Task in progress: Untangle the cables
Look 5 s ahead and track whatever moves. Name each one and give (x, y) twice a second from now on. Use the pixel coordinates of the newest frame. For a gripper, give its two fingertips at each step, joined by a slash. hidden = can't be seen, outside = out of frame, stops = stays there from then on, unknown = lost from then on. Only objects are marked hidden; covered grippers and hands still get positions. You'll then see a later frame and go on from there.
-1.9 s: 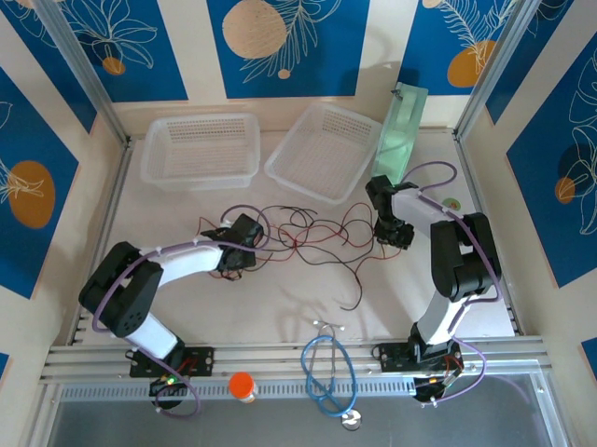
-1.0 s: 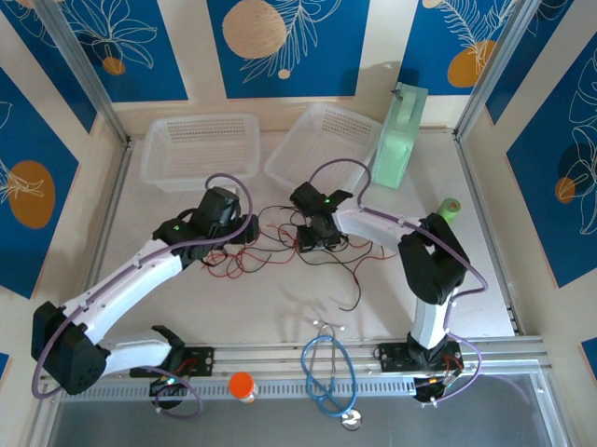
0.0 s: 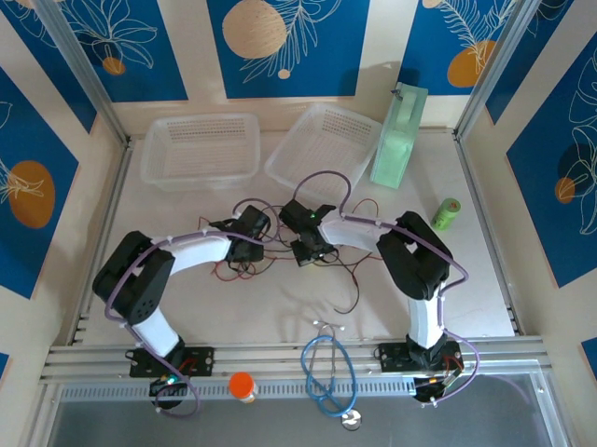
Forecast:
black cable: (330, 267) (350, 264) (348, 243) (354, 182) (381, 127) (385, 118) (379, 147) stops
black cable: (252, 256) (254, 253) (255, 252) (255, 252) (255, 252) (257, 252) (278, 250) stops
robot's left gripper: (243, 252)/(254, 252) (250, 248)/(250, 248) (250, 248)/(250, 248) (250, 248)/(250, 248) (250, 248)/(250, 248) (246, 249)/(248, 249) (264, 202)/(294, 218) (334, 223)/(349, 256) (359, 216)/(375, 246) (362, 224)/(371, 238) (366, 218)/(375, 231)
robot's right gripper: (311, 257)/(312, 257) (329, 255)/(329, 255) (349, 199)/(349, 199) (382, 112)/(382, 112) (427, 52)/(427, 52) (438, 38)/(438, 38) (404, 89)/(404, 89) (396, 93)/(396, 93) (396, 93)/(396, 93) (399, 91)/(399, 91) (403, 92)/(404, 92)

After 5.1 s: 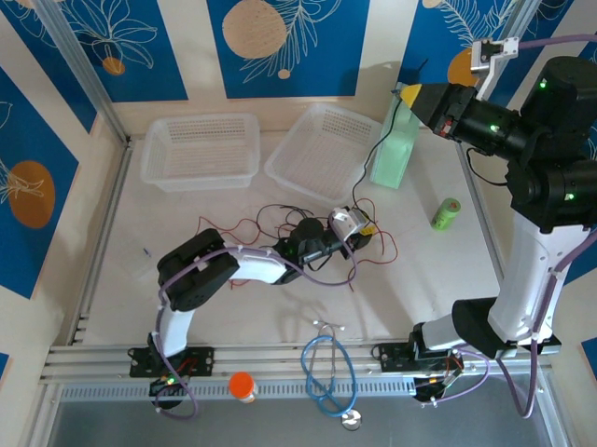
black cable: (376, 150) (391, 151) (441, 151) (408, 145) (361, 138) (328, 143) (326, 165) stops
black cable: (277, 251) (267, 250) (257, 246) (258, 244) (262, 243) (264, 242) (265, 237) (272, 222) (281, 207) (285, 201) (289, 195)
red cable: (252, 264) (252, 264) (254, 264) (254, 264) (254, 264) (255, 264) (254, 265) (258, 264) (267, 262) (271, 260) (276, 258)
robot's left gripper: (368, 220)/(374, 227) (333, 233)/(333, 233) (295, 236)/(295, 236) (293, 216)/(293, 216) (291, 202)/(291, 202) (288, 200)/(288, 200) (286, 189)/(286, 189) (288, 169)/(288, 169) (296, 137)/(296, 137) (300, 120)/(300, 120) (301, 120)/(301, 120)
robot's right gripper: (407, 91)/(407, 91) (443, 89)/(443, 89) (457, 79)/(457, 80) (381, 69)/(381, 69) (336, 74)/(336, 74) (318, 106)/(318, 107) (305, 153)/(323, 154) (317, 158)/(340, 153) (327, 223)/(348, 212) (301, 294)/(312, 270) (280, 265)/(292, 247)

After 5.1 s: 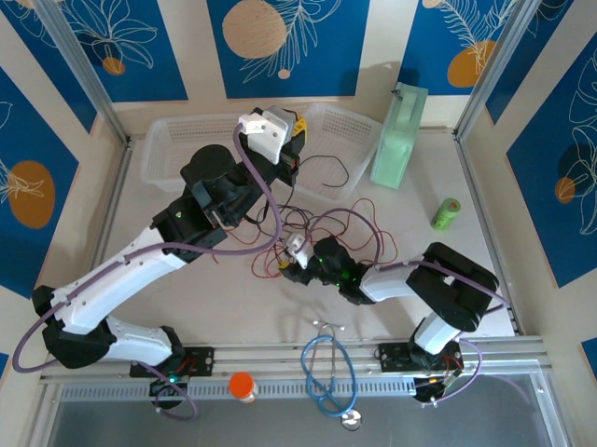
black cable: (289, 194) (285, 175) (281, 168) (292, 150) (301, 132) (305, 128) (310, 134) (312, 119) (310, 114) (313, 145) (317, 166)
red cable: (276, 258) (298, 259) (319, 250) (326, 248) stops
robot's left gripper: (301, 120)/(301, 120) (278, 92)/(279, 92) (252, 83)/(252, 83) (272, 72)/(272, 72) (315, 40)/(315, 40) (325, 22)/(325, 22) (329, 52)/(329, 52) (325, 27)/(325, 27) (308, 8)/(308, 8) (316, 87)/(316, 87) (322, 125)/(347, 135)
robot's right gripper: (281, 262)/(290, 249) (309, 262)/(309, 262) (353, 251)/(353, 251) (346, 267)/(361, 270) (345, 270)/(369, 275) (345, 275)/(370, 281) (345, 276)/(370, 282) (348, 277)/(373, 283) (349, 275)/(373, 282) (346, 273)/(370, 281) (343, 269)/(366, 277)

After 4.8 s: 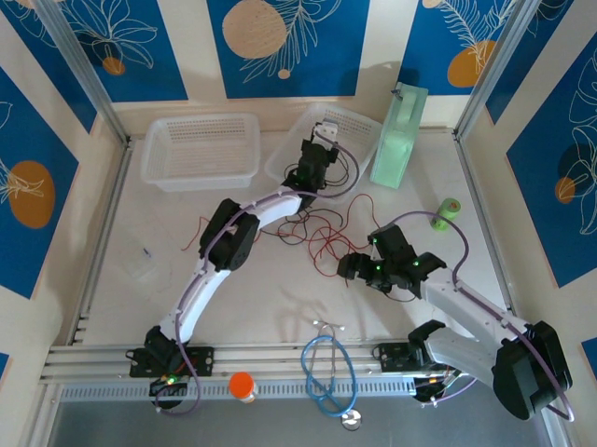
red cable: (224, 235) (224, 235) (224, 235) (224, 235) (224, 235) (224, 235) (224, 235) (224, 235) (224, 235) (220, 219) (216, 200)
robot's left gripper: (323, 127)/(327, 128) (313, 114)/(343, 131) (296, 118)/(325, 130) (312, 165)/(332, 166) (344, 139)/(350, 123) (335, 120)/(345, 105) (234, 139)/(260, 133) (191, 225)/(213, 220) (193, 226)/(207, 224) (195, 224)/(200, 224) (196, 219)/(196, 219)

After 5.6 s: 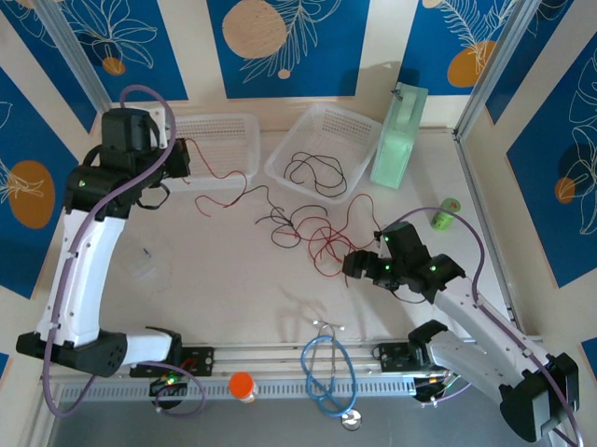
red cable: (211, 177) (209, 173) (207, 169) (205, 166) (200, 128) (216, 133) (219, 156) (227, 160) stops
red cable: (349, 228) (349, 228) (349, 228) (349, 228) (349, 228) (349, 228) (349, 228) (349, 228) (349, 228) (347, 215) (340, 210)
red cable: (326, 249) (326, 249) (326, 249) (326, 249) (326, 249) (326, 249) (326, 249) (326, 249) (326, 249) (331, 235) (329, 234)
robot's left gripper: (182, 151)/(182, 151) (190, 147)/(190, 147) (183, 139)/(183, 139) (165, 122)/(165, 122) (175, 87)/(175, 87) (193, 84)/(193, 84) (205, 136)/(205, 136) (195, 146)/(228, 139) (166, 130)/(203, 123) (190, 173)/(220, 170) (255, 190)/(275, 202)
robot's right gripper: (347, 267)/(370, 274) (296, 246)/(314, 224) (254, 228)/(262, 203) (256, 232)/(263, 218) (288, 243)/(289, 243) (330, 259)/(331, 259) (351, 256)/(358, 255) (345, 258)/(360, 262) (342, 254)/(351, 257) (350, 215)/(351, 215) (339, 209)/(339, 209)

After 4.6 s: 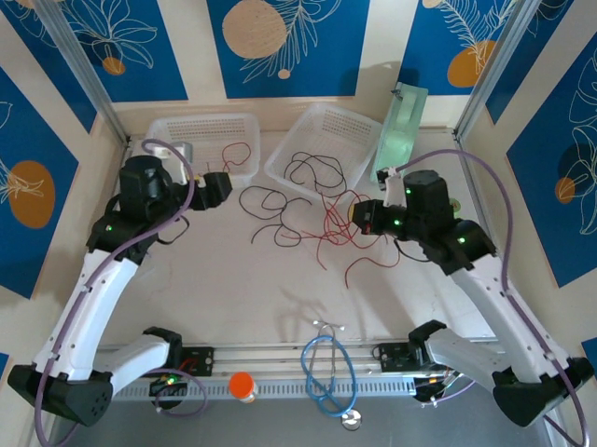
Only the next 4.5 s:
red cable: (347, 212) (338, 210) (328, 208) (330, 207) (336, 204) (349, 191) (368, 176) (360, 181) (341, 197) (325, 227)
red cable: (332, 233) (329, 234) (326, 236) (326, 237) (323, 239) (312, 249) (312, 256) (319, 258) (324, 260) (324, 262)
robot's left gripper: (200, 179)/(228, 177) (265, 193)/(284, 208) (297, 219)/(313, 244) (309, 204)/(328, 225) (302, 211)/(317, 221) (290, 229)/(295, 231) (279, 238)/(299, 246) (269, 209)/(297, 224) (262, 225)/(285, 241) (296, 211)/(305, 245)
robot's right gripper: (352, 211)/(353, 211) (335, 210)/(335, 210) (330, 202)/(330, 202) (329, 199)/(329, 199) (340, 195)/(340, 195) (365, 181)/(365, 181) (391, 160)/(391, 159) (379, 156)/(379, 156) (347, 180)/(347, 180) (317, 228)/(317, 227)

